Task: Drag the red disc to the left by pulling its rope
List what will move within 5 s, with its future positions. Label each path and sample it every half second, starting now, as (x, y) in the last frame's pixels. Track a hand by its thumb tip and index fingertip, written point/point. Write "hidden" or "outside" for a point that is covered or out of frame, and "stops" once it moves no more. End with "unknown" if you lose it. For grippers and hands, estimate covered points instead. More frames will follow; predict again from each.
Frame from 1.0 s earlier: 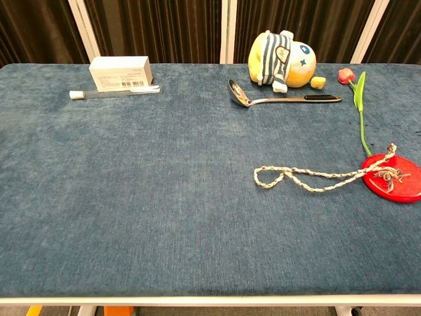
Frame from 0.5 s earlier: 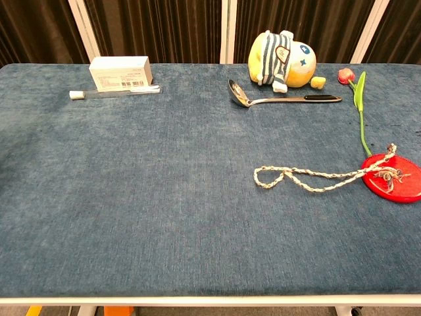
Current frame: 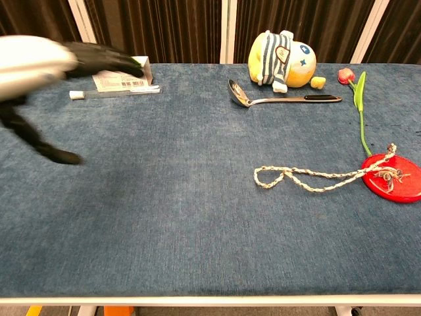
red disc: (394, 178) (394, 178) (394, 178) (394, 178) (394, 178) (392, 178) (378, 177) (290, 171) (146, 160) (55, 153) (19, 150)
braided rope: (331, 176) (331, 176) (331, 176) (331, 176) (328, 175) (317, 168) (301, 159) (209, 138) (78, 126) (21, 127) (9, 128)
pink tulip with green stem: (358, 104) (358, 104) (358, 104) (358, 104) (358, 104) (358, 104) (356, 103) (349, 101) stops
five-fingered robot hand: (80, 160)/(142, 74) (183, 203)/(261, 142) (217, 215)/(292, 167) (214, 216)/(285, 174) (214, 215)/(283, 175) (213, 205)/(268, 172) (213, 176)/(215, 170) (126, 143)/(129, 134) (30, 120)/(34, 110) outside outside

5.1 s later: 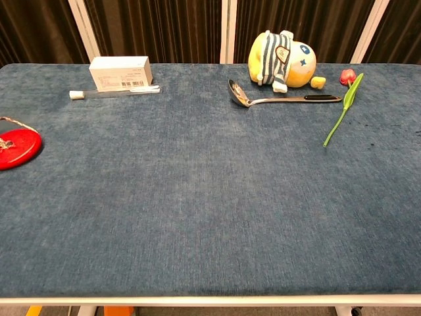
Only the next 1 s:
braided rope: (7, 128) (22, 105) (45, 125)

